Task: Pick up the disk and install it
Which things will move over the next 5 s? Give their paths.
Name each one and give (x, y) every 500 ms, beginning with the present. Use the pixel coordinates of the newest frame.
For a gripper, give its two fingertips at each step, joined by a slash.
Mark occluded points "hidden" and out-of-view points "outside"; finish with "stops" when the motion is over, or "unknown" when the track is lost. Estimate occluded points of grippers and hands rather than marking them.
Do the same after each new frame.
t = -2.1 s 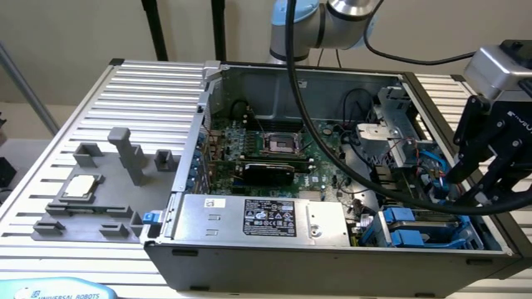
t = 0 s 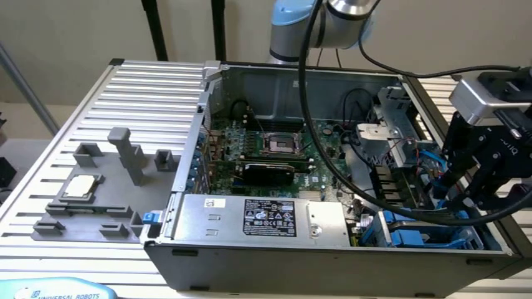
black two-finger gripper: (426, 194)/(436, 217) (424, 191)/(440, 216) (422, 188)/(444, 215) (419, 185)/(448, 214) (422, 190)/(453, 221) (427, 194)/(456, 228) (434, 196)/(457, 233) (436, 197)/(456, 232) (438, 197)/(455, 230) (440, 198)/(453, 227) (441, 199)/(451, 225)

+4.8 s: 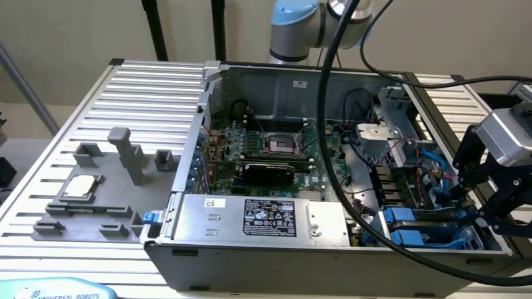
black two-finger gripper: (441, 199)/(452, 226) (441, 199)/(450, 223) (440, 200)/(449, 219) (439, 201)/(447, 216) (438, 202)/(444, 214) (438, 202)/(442, 211) (434, 201)/(438, 209) (426, 200)/(431, 207) (421, 199)/(426, 207) stops

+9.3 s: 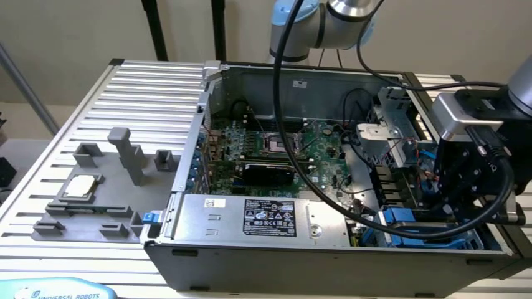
black two-finger gripper: (420, 207)/(425, 214) (420, 207)/(425, 214) (419, 207)/(424, 215) (419, 207)/(424, 215) (419, 208)/(424, 215) (420, 207)/(425, 215) (421, 206)/(426, 214) (423, 205)/(428, 213) (428, 201)/(433, 208) (435, 192)/(439, 200) (438, 184)/(443, 191)

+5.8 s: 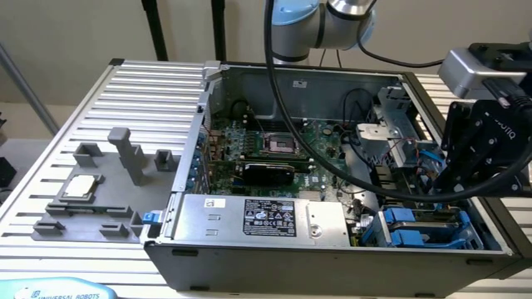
blue SATA cable: (441, 169) (439, 170) (438, 171) (437, 171) (436, 171) (433, 171) (432, 173) stops
black two-finger gripper: (430, 186)/(435, 194) (427, 187)/(432, 195) (424, 188)/(429, 196) (423, 189)/(428, 196) (420, 190)/(425, 197) (415, 190)/(420, 198) (414, 194)/(419, 202) (414, 197)/(419, 205) stops

